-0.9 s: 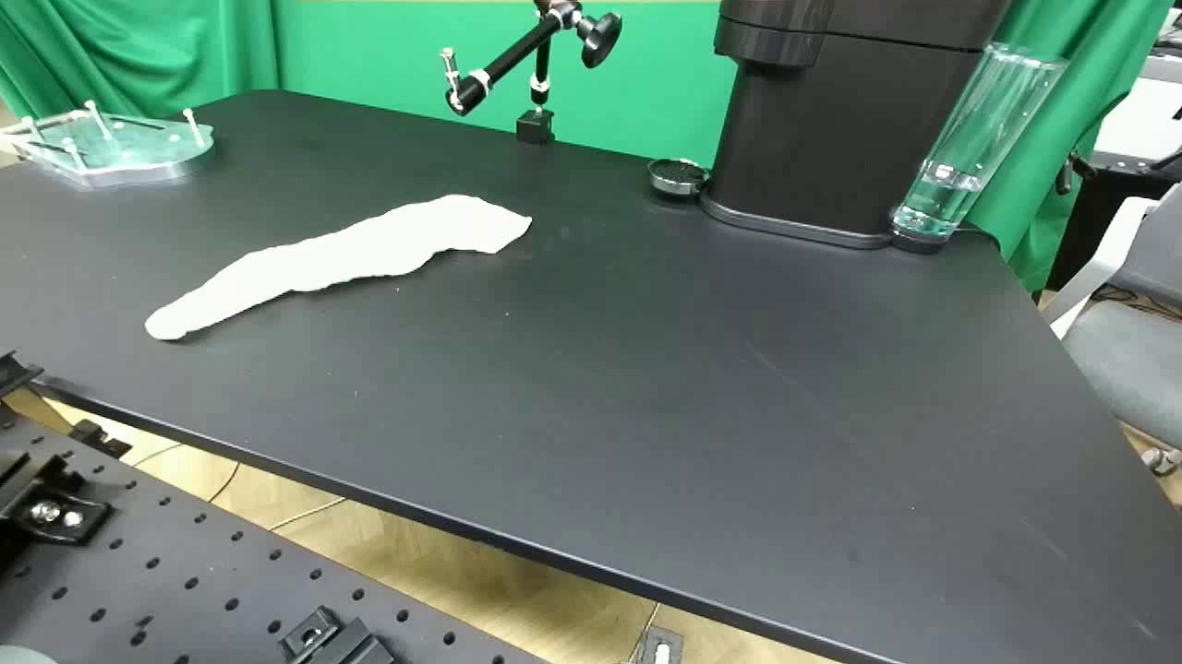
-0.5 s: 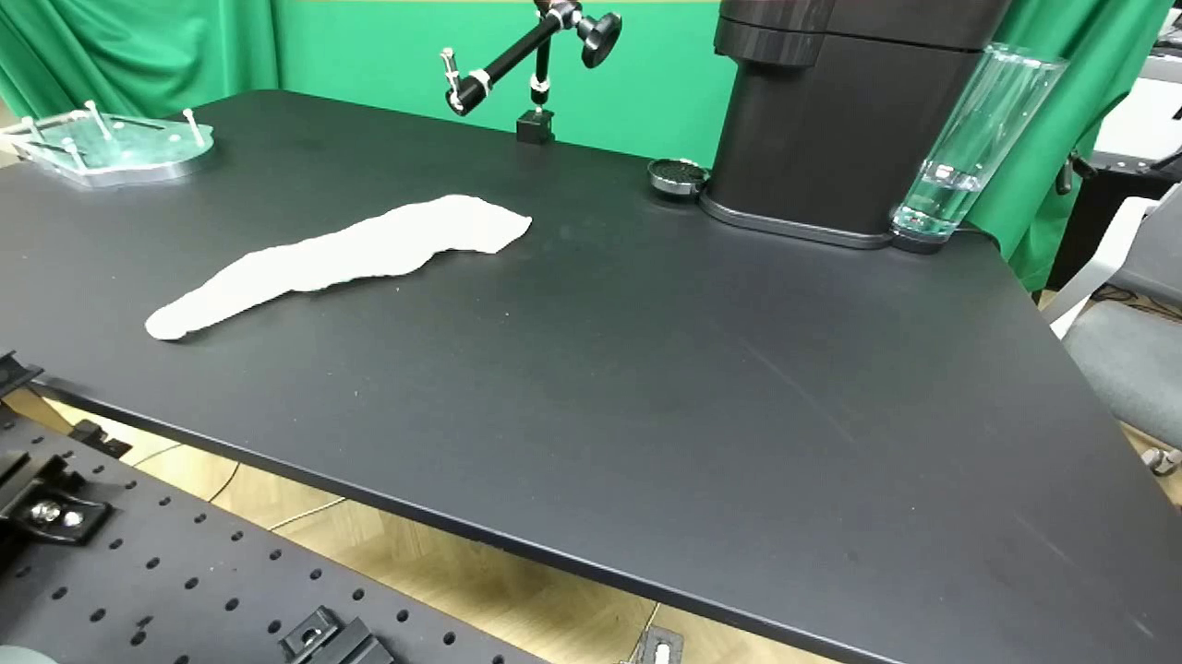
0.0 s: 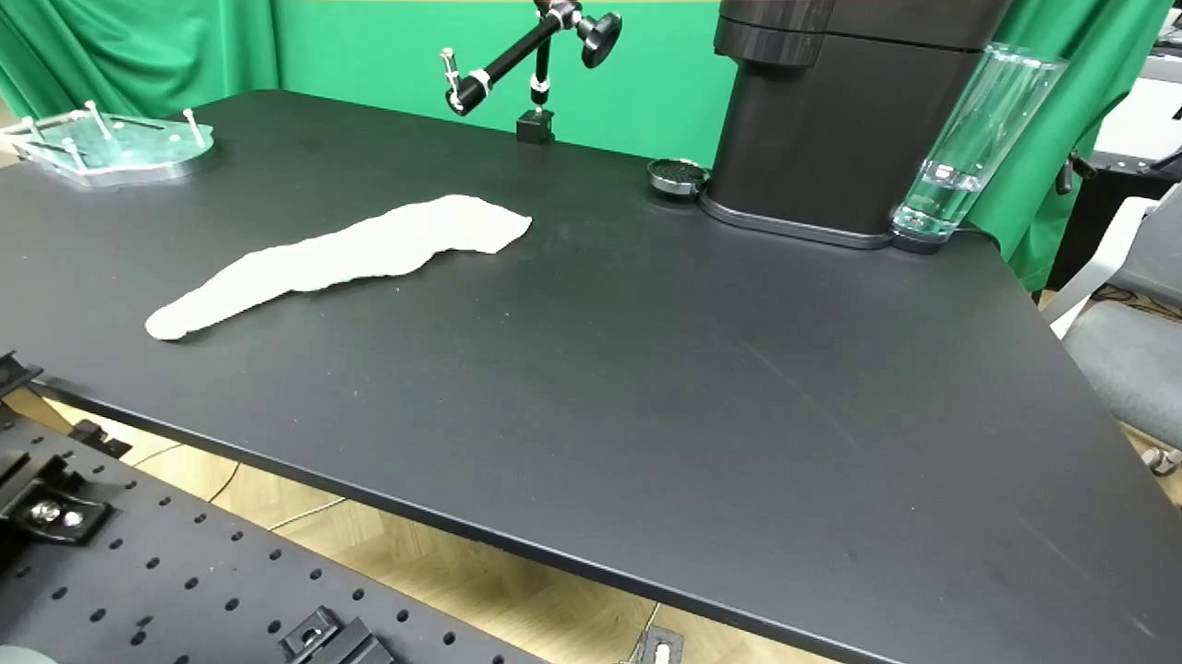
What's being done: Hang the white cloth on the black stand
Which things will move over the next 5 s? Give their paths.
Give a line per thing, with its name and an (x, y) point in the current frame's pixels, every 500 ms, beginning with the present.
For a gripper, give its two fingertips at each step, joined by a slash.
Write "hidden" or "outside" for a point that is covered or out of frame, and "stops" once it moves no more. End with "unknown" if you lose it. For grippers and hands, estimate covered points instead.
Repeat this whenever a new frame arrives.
white cloth: (347, 253) (347, 253) (347, 253) (347, 253) (347, 253) (347, 253) (347, 253) (347, 253) (348, 253) (349, 250) (355, 230)
black two-finger gripper: outside outside outside outside (330, 38)/(456, 14) (335, 122)/(454, 109) (340, 167)/(451, 155) (348, 209)/(446, 199) (366, 233)/(432, 227) (378, 234)/(399, 234) (375, 192)/(385, 193)

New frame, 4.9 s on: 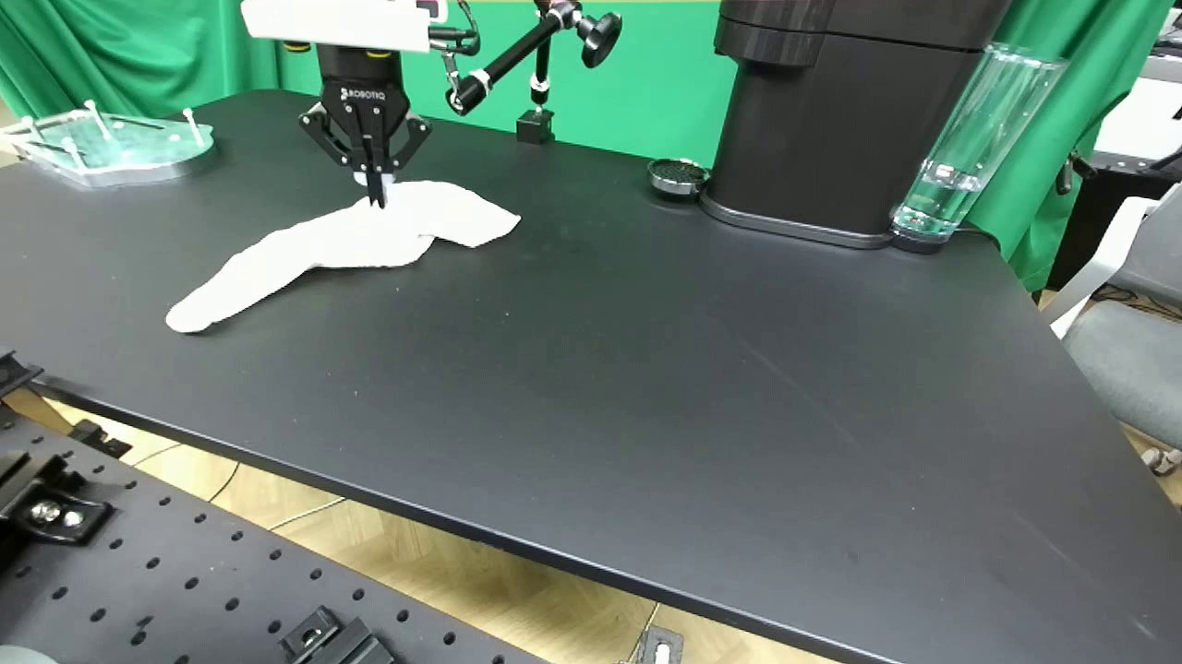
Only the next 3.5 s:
white cloth: (349, 238) (391, 178) (391, 112) (420, 87) (467, 93) (473, 102) (463, 112) (454, 120)
black two-finger gripper: (373, 205)/(382, 207) (390, 108)/(401, 108) (381, 14)/(392, 14) outside (502, 18)/(513, 17) (484, 15)/(522, 13) (458, 10)/(534, 7) (434, 6)/(545, 2)

